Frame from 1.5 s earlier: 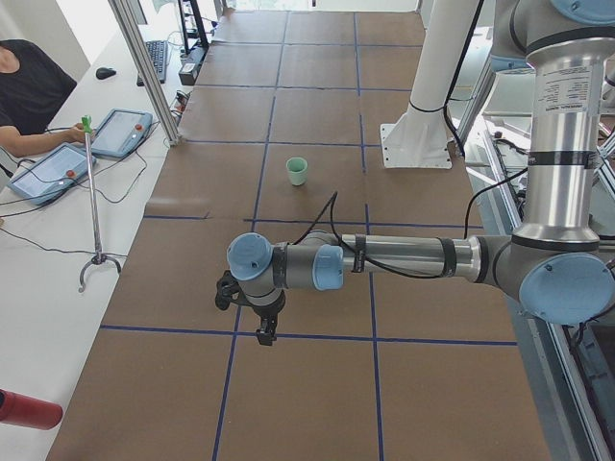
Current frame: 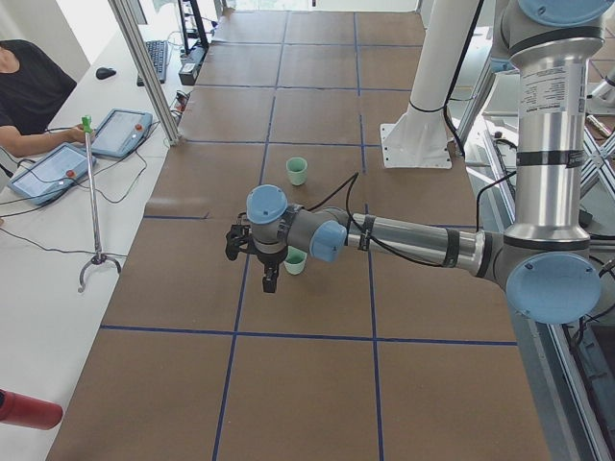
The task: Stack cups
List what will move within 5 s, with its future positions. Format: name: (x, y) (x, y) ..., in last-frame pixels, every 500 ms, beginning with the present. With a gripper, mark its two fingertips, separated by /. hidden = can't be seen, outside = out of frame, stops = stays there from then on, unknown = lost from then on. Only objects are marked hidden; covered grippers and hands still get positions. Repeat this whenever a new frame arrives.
light green cup: (295, 260) (295, 260) (295, 260) (295, 260) (295, 260) (294, 240) (290, 217) (278, 179) (286, 160) (291, 150) (292, 154)
robot's left gripper: (273, 287)/(278, 258) (286, 278)/(288, 251) (291, 278)/(293, 252) (293, 280)/(295, 255) (292, 271)/(293, 262) (292, 250)/(292, 249) (285, 218)/(285, 217) (274, 179)/(274, 178) (291, 158)/(291, 157) stops

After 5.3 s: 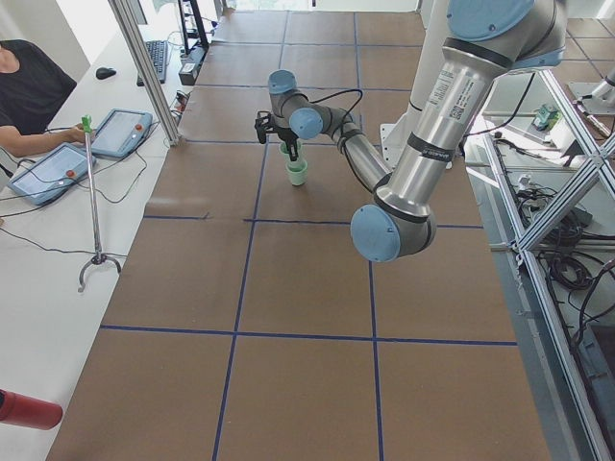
robot's left gripper: (294, 161)/(294, 161) (294, 162)/(294, 162) (295, 167)/(293, 156) (279, 167)/(277, 147) (248, 187)/(252, 165) (231, 258)/(243, 232) (251, 325)/(262, 292) (260, 340)/(268, 306) (258, 344)/(265, 309) stops

